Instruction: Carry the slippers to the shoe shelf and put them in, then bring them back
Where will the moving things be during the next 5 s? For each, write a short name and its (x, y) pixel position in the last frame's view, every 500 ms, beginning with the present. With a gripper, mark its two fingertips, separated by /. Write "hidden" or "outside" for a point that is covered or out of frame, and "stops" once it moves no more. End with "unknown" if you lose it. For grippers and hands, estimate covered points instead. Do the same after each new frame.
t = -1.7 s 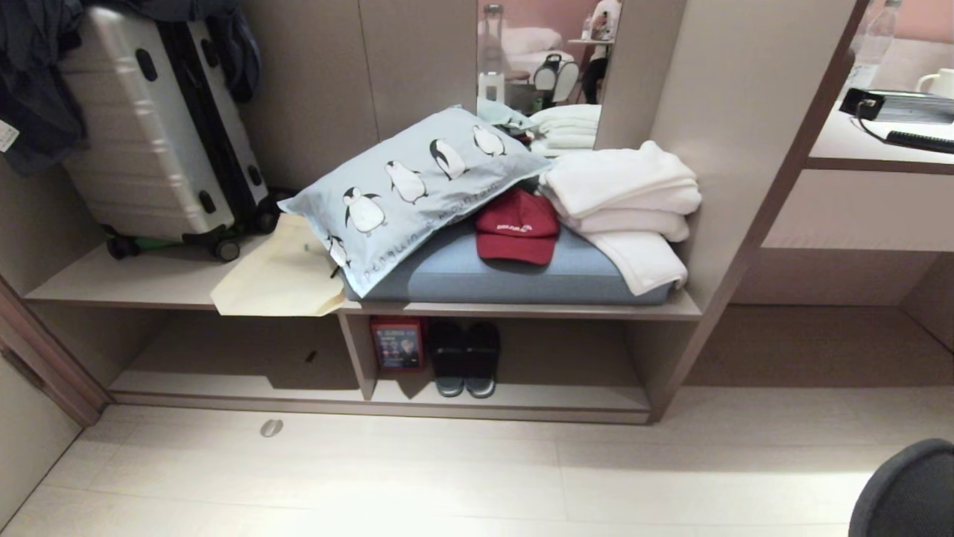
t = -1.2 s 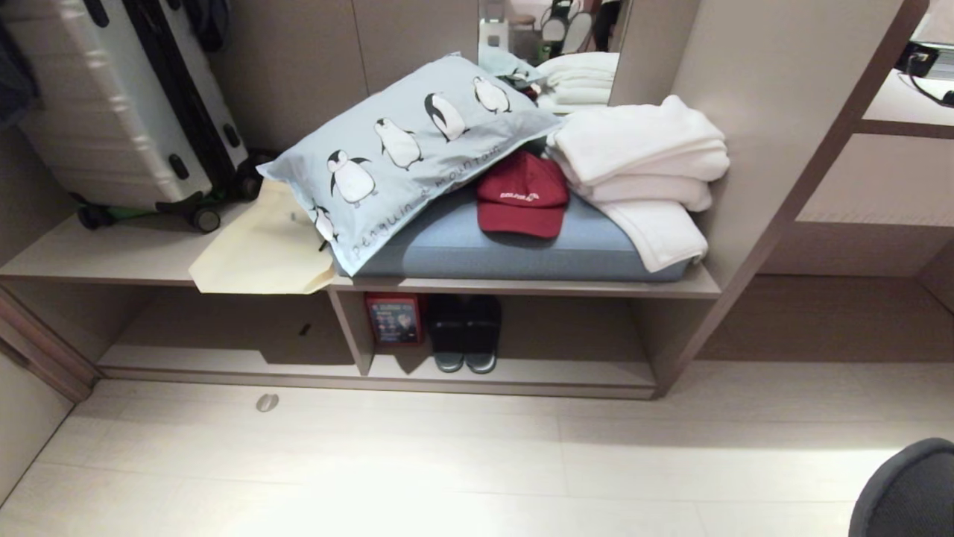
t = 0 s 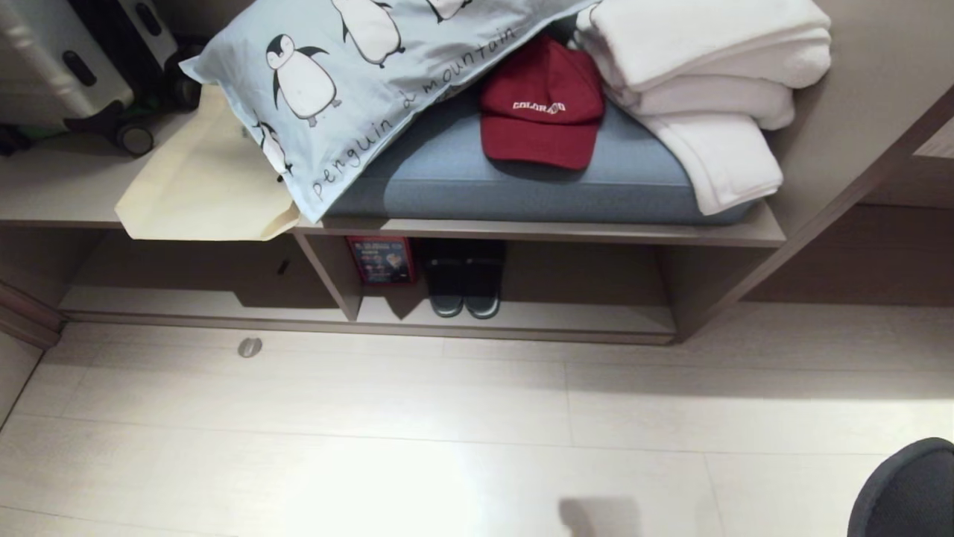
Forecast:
pair of dark gray fabric slippers: (912, 498) (912, 498) (912, 498) (912, 498) (912, 498) (912, 498) (912, 498) (911, 498) (911, 498) (906, 482) (894, 434)

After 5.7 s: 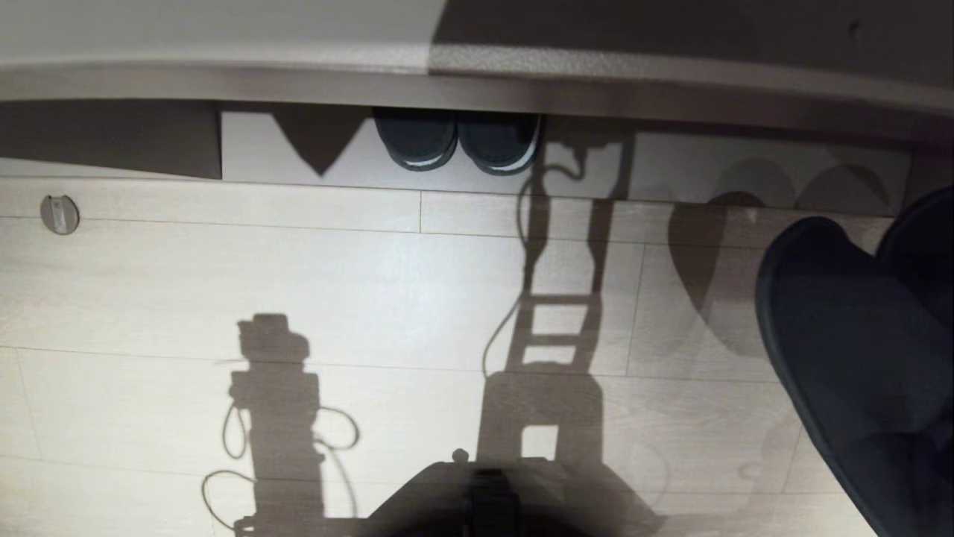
pair of dark gray fabric slippers: (876, 370) (836, 293) (802, 220) (783, 151) (772, 135) (760, 139) stops
robot's right gripper: (891, 340)/(895, 338) (804, 293)/(808, 292) (800, 176)/(804, 175) (788, 92)/(791, 91) (762, 82)/(765, 81) (747, 110)/(756, 108) (737, 99)/(792, 87) (731, 161)/(805, 141) (787, 193)/(853, 172) (940, 257)/(943, 256) outside

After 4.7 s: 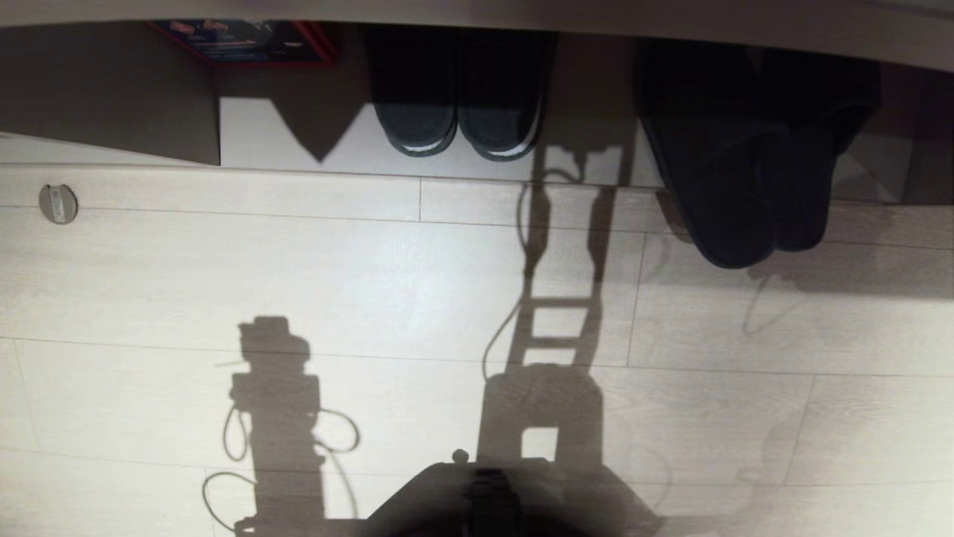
robot's right gripper: outside outside outside outside outside outside (801, 344)/(803, 343) (773, 261)/(775, 260) (773, 214)/(817, 200) (775, 164)/(861, 149) (728, 123)/(818, 115)

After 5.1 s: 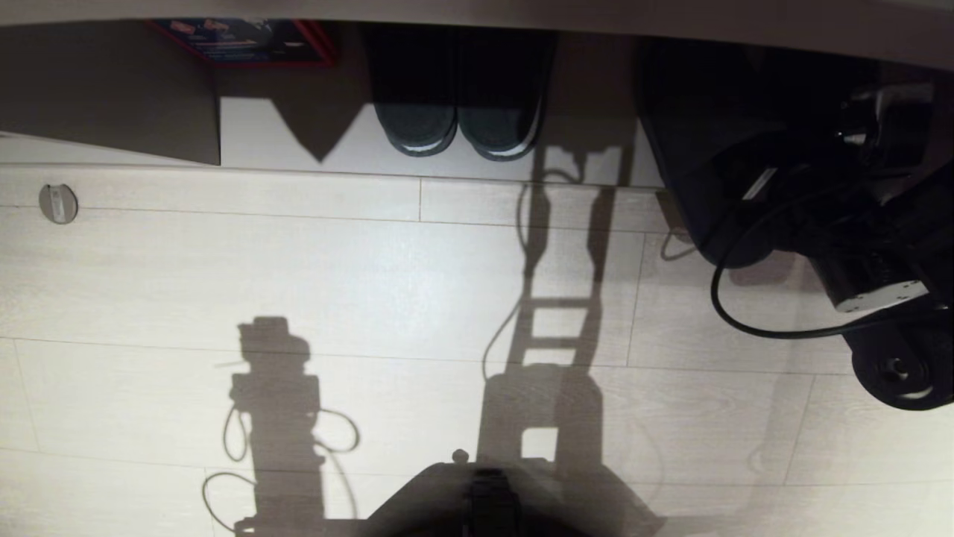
pair of dark gray fabric slippers: (756, 143) (751, 127) (754, 122) (796, 207) (838, 292) (895, 391) (900, 483) (899, 497) stops
robot's right gripper: (724, 116)/(815, 108) (714, 77)/(807, 72) (727, 78)/(783, 73) (754, 96)/(757, 95) (804, 248)/(808, 247) outside outside outside stops

